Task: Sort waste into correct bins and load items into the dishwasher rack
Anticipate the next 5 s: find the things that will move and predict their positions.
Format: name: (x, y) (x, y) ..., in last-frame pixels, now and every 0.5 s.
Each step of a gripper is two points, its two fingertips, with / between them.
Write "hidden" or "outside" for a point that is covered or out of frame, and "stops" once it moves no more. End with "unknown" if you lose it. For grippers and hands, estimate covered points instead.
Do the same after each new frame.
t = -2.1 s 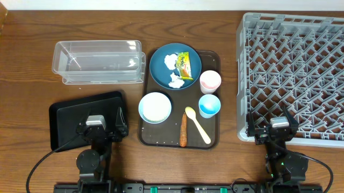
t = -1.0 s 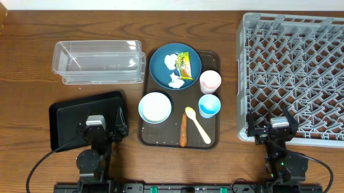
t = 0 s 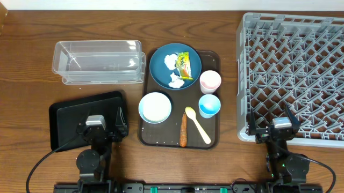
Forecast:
crumpled white tissue: (176, 81) (176, 81) (176, 81) (176, 81) hidden hidden hidden hidden hidden (127, 61) (127, 60)
robot's left gripper: (92, 111)/(119, 109) (93, 113)/(119, 108) (89, 102)/(117, 96) (95, 86)/(122, 81) (137, 58)/(161, 59) (167, 76)/(185, 80) (172, 80)/(179, 82) (174, 80)/(174, 81) (151, 47)/(152, 47) (112, 46)/(124, 45) (146, 43)/(162, 44)
robot's right gripper: (251, 110)/(282, 106) (256, 105)/(287, 104) (258, 81)/(290, 82) (257, 78)/(287, 78) (257, 78)/(288, 78) (256, 80)/(287, 80) stops

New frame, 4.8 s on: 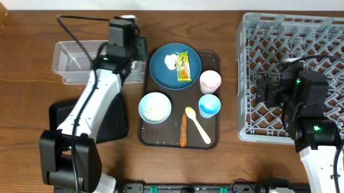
crumpled white tissue: (171, 61) hidden hidden hidden hidden hidden hidden (119, 71) (119, 71) (119, 71) hidden
yellow snack wrapper: (183, 66) (183, 66) (183, 66) (183, 65) (184, 65) (184, 65) (184, 65) (184, 65) (184, 65) (183, 64) (157, 46)
robot's left gripper: (132, 42)/(147, 42) (162, 50)/(177, 53) (167, 60)/(173, 61) (169, 60)/(170, 60) (141, 43)/(142, 43) (118, 50)/(133, 49) (160, 60)/(175, 62) (174, 72)/(187, 69) (180, 76)/(190, 74) (183, 76)/(183, 76) (168, 60)/(169, 60)

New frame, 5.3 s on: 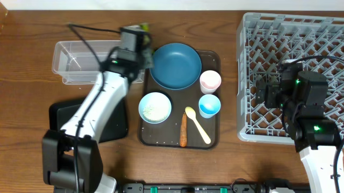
yellow snack wrapper: (142, 36) hidden (118, 58) stops
pink cup: (210, 82) (210, 82) (210, 82) (210, 82) (210, 84) (211, 85) (212, 85) (212, 85) (211, 86) (202, 75) (193, 59)
robot's left gripper: (138, 54)/(138, 54) (110, 60)/(122, 57) (144, 52)/(157, 54) (191, 68)/(203, 73) (200, 80)/(207, 83) (201, 78)/(203, 79) (171, 45)/(174, 45) (194, 67)/(202, 68) (202, 82)/(210, 84) (200, 79)/(201, 80) (178, 49)/(179, 49)
robot's right gripper: (256, 83)/(286, 83) (256, 83)/(286, 83) (256, 82)/(287, 82) (256, 83)/(286, 83) (255, 83)/(286, 84) (256, 84)/(286, 84) (261, 74)/(291, 80) (259, 76)/(287, 82) (259, 77)/(287, 82) (258, 78)/(287, 83) (240, 70)/(265, 68)

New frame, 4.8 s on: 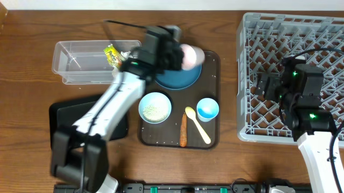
pink cup: (191, 57) (195, 62) (200, 67) (205, 70) (206, 69) (215, 65) (250, 58) hidden hidden hidden (342, 112)
robot's left gripper: (182, 53)/(182, 53) (192, 60)/(192, 60) (198, 67)/(198, 67) (203, 70)/(203, 70) (202, 69)/(203, 69) (174, 74)/(180, 73) (139, 71)/(147, 70) (137, 71)/(146, 70) stops
robot's right gripper: (257, 76)/(286, 81) (219, 77)/(228, 61) (210, 85)/(212, 63) (206, 82)/(207, 64) (207, 80)/(207, 66) (210, 72)/(217, 68) (262, 64)/(277, 67) (337, 83)/outside outside outside outside

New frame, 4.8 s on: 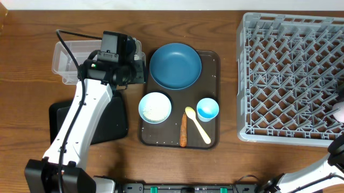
light blue cup: (207, 109) (207, 109) (207, 109) (207, 110) (204, 110) (184, 65) (191, 48) (194, 48) stops
robot's left gripper: (136, 72)/(146, 71) (146, 74)/(158, 75) (178, 94)/(189, 97) (193, 102)/(204, 107) (198, 107)/(198, 108) (173, 62)/(174, 62) (186, 45)/(186, 45) (188, 50)/(188, 50) stops
robot's right gripper: (343, 96)/outside (343, 65)/outside (280, 59)/(303, 71) (260, 61)/(285, 71) (261, 62)/(285, 71) (263, 58)/(288, 67) (211, 60)/(221, 48) (191, 66)/(194, 48) (200, 64)/(200, 43) stops

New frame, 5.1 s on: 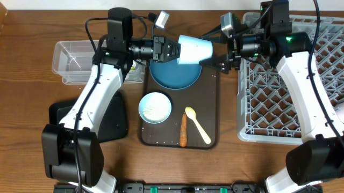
light blue cup: (195, 50) (194, 50) (194, 50) (199, 49) (225, 52) (285, 64) (324, 81) (321, 90) (319, 96) stops
robot's left gripper: (188, 50)/(189, 50) (189, 50)/(189, 50) (189, 51)/(189, 51) (186, 52)/(187, 51) (156, 66)/(165, 65) (131, 76)/(142, 75) (130, 76)/(141, 74) (130, 76)/(141, 75) (130, 76)/(141, 75) (130, 78)/(141, 77) (129, 81)/(140, 80)
robot's right gripper: (199, 63)/(199, 43) (197, 64)/(196, 43) (193, 63)/(192, 47) (193, 61)/(196, 48) (221, 60)/(232, 55) (287, 58)/(306, 61) (319, 77)/(336, 86) (313, 87)/(329, 95) (307, 85)/(335, 99) (305, 85)/(332, 99) (261, 37)/(287, 45)

